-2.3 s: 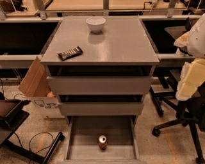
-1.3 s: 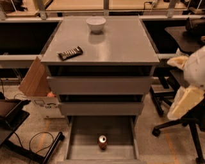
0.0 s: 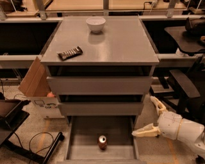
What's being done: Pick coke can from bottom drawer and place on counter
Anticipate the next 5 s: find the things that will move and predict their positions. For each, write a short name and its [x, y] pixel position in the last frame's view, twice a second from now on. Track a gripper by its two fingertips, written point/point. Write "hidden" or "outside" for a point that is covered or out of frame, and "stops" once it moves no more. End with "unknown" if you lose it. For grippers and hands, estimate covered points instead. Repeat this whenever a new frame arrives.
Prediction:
robot gripper with yellow fingers: [133, 134]/[152, 98] [129, 137]/[148, 102] [121, 146]/[139, 113] [113, 152]/[131, 123] [108, 154]/[124, 128] [105, 156]/[120, 132] [104, 156]/[119, 133] [102, 155]/[116, 131] [101, 153]/[113, 129] [100, 152]/[112, 129] [98, 152]/[111, 129]

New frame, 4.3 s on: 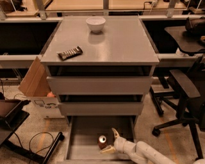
red coke can: [102, 142] [102, 142] [102, 143] [102, 144] [100, 142] [100, 139] [103, 129] [108, 115] [114, 99] [122, 84] [133, 72]
robot gripper with yellow fingers: [100, 152]/[112, 129] [99, 152]/[111, 129] [98, 150]/[107, 133] [97, 147]/[103, 137] [96, 143]/[101, 135] [96, 139]/[101, 130] [99, 129]/[103, 119] [103, 114]/[108, 104] [109, 97]/[114, 87] [117, 82]/[122, 72] [127, 68]/[132, 59]

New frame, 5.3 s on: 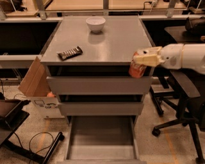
red coke can: [140, 63] [151, 48] [151, 37] [146, 29] [136, 25] [127, 30] [122, 34] [122, 34] [120, 35] stops
robot gripper with yellow fingers: [134, 59]/[139, 51] [146, 42]/[152, 34] [147, 31]/[151, 24] [141, 23]/[145, 17] [130, 19]/[135, 13] [121, 24]/[125, 18] [116, 29]/[120, 23] [115, 29]/[120, 23] [112, 31]/[120, 24] [112, 31]/[126, 20] [117, 25]/[132, 15]

